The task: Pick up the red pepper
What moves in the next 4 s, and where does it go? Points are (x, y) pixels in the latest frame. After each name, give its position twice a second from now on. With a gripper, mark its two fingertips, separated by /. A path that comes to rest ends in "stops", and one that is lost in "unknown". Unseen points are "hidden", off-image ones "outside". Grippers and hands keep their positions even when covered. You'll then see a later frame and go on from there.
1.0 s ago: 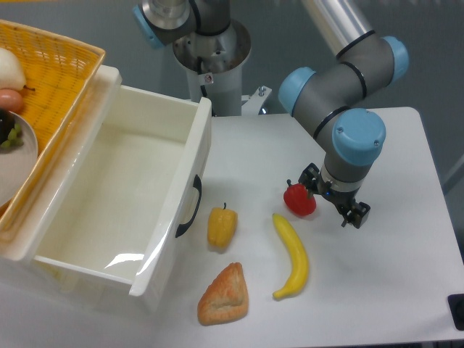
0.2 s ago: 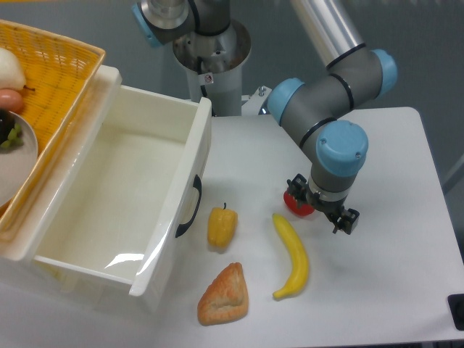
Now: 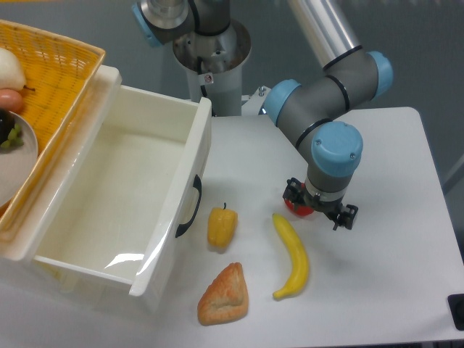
red pepper: (299, 200) (299, 200) (299, 200) (299, 200) (300, 201) (302, 201) (307, 204) (318, 210) (329, 213)
gripper: (335, 227)/(299, 208) (328, 201)/(289, 199) (316, 190)/(280, 198) (316, 184)/(283, 196) (317, 185)/(285, 198) (318, 189)/(287, 202) (314, 197)/(296, 204) (319, 206)/(311, 209) (331, 211)/(322, 211)

